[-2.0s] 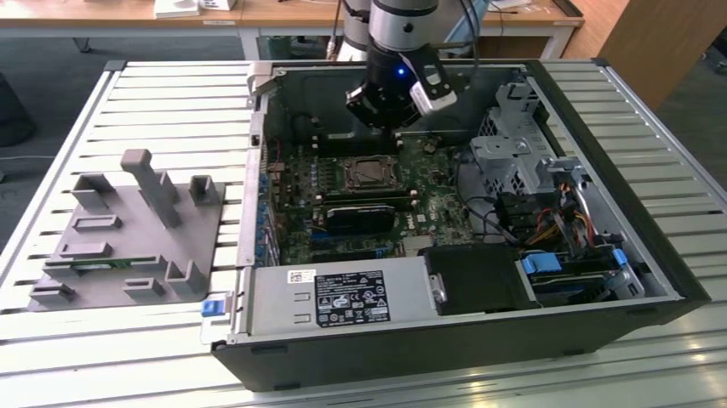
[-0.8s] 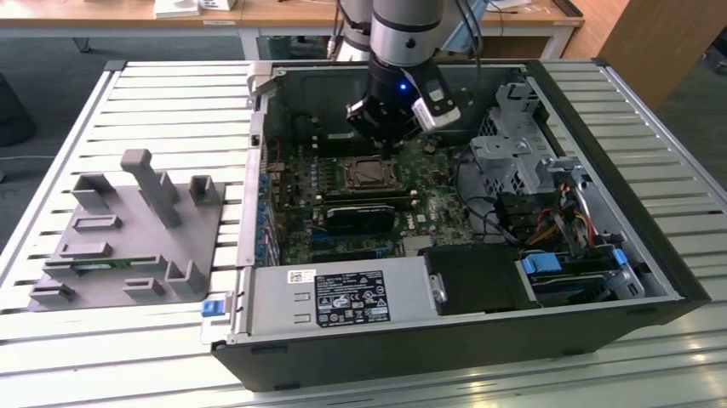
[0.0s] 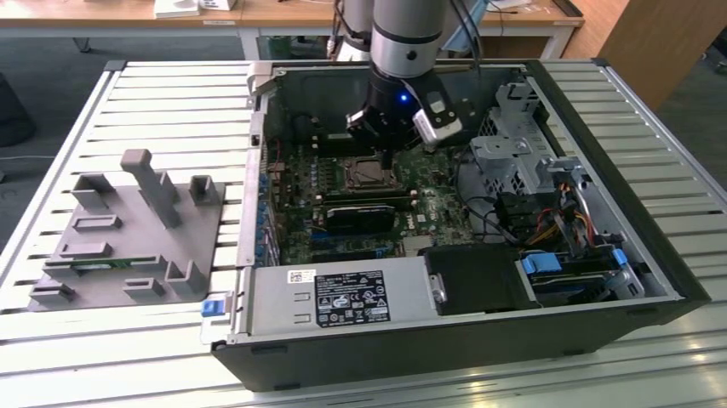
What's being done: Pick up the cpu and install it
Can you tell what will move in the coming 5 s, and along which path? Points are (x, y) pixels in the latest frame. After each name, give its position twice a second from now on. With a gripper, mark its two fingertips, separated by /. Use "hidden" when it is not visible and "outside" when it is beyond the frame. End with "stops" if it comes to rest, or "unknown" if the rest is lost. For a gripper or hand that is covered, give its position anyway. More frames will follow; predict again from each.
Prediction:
gripper: (385, 171)/(385, 171) (382, 176)/(382, 176) (379, 180)/(379, 180) (376, 184)/(376, 184) (367, 185)/(366, 185) (365, 189)/(365, 189) (365, 192)/(365, 192) (364, 190)/(364, 190) (363, 191)/(362, 191) stops

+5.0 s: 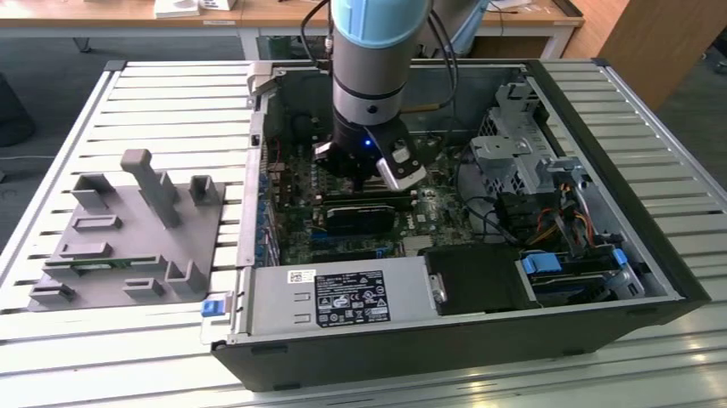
gripper: (357, 193)/(357, 193) (355, 195)/(355, 195) (355, 197)/(355, 197) (355, 198)/(354, 198) (352, 201)/(352, 201) (351, 200)/(350, 200) (348, 200)/(348, 200) (347, 198)/(347, 198) (346, 197)/(346, 197) stops

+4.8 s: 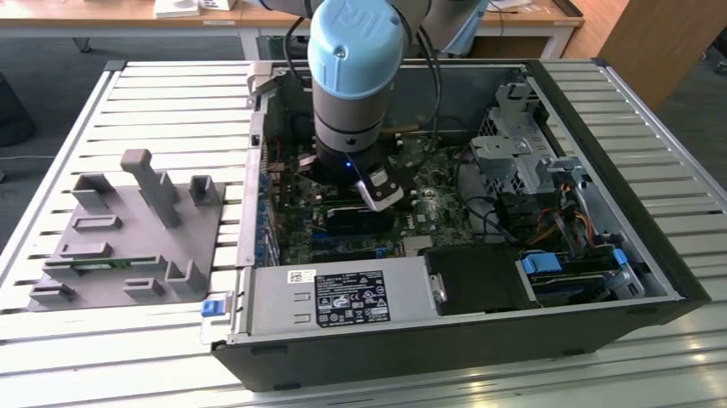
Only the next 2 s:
gripper: (343, 194)/(343, 194) (342, 194)/(342, 194) (342, 188)/(342, 188) (342, 184)/(342, 184) (342, 178)/(342, 178)

